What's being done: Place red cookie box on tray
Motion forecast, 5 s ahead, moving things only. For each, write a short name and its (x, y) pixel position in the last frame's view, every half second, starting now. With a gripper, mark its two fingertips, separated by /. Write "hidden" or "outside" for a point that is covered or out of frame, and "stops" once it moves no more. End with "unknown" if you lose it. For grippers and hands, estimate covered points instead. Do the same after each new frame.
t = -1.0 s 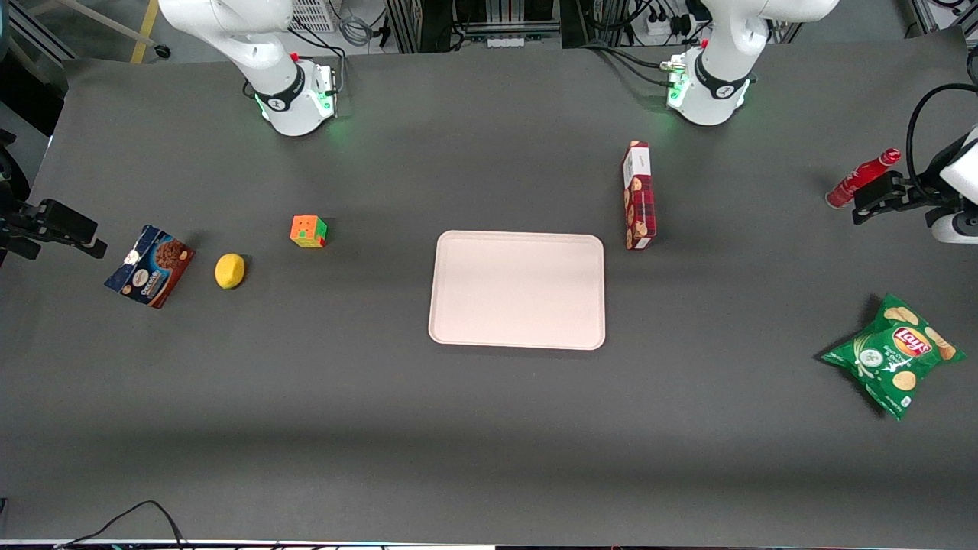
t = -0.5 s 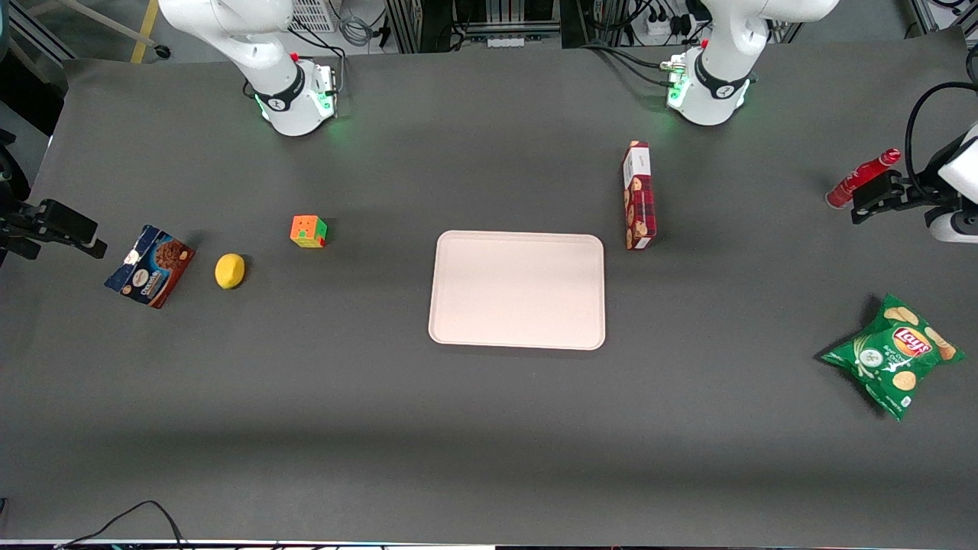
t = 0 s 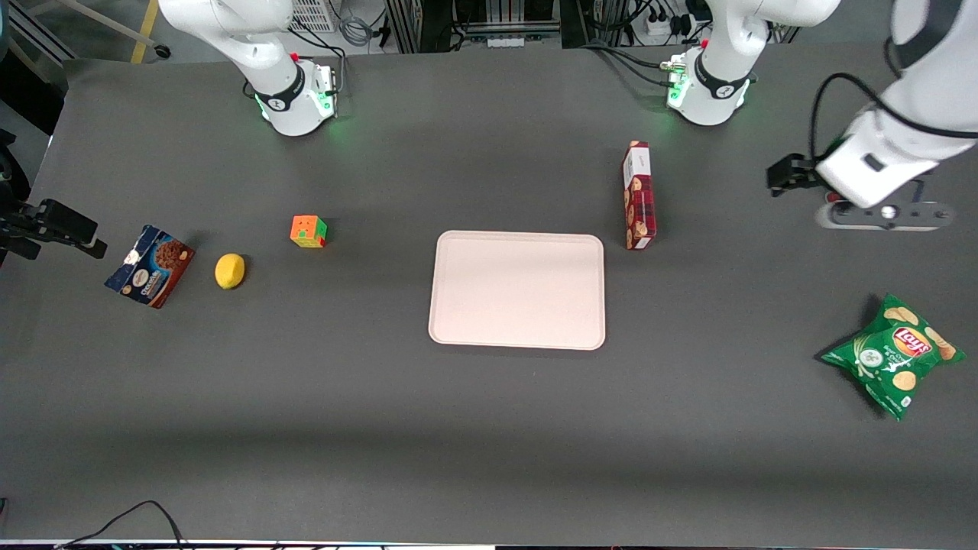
gripper: (780, 189)/(845, 189) (728, 191)/(786, 193) (699, 196)/(747, 196) (670, 187)/(714, 184) (647, 183)/(689, 180) (637, 188)/(677, 184) (627, 188)/(666, 186) (626, 190)/(663, 189) (634, 191)/(654, 190) (636, 191)/(650, 191) (629, 185)/(644, 186)

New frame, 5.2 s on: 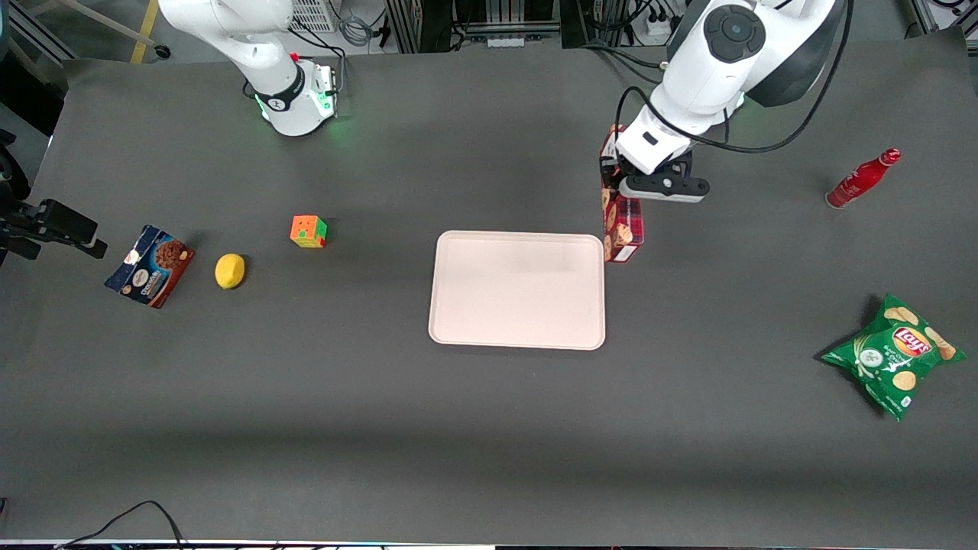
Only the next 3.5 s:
red cookie box: (620, 196) (587, 232) (569, 260) (571, 277) (575, 286) stops
gripper: (615, 194)/(631, 195) (576, 234)/(593, 235) (566, 264)/(581, 265) (568, 278)/(582, 277) (573, 284)/(589, 283) (560, 286)/(599, 284) (583, 286)/(628, 284) (733, 268)/(788, 274)

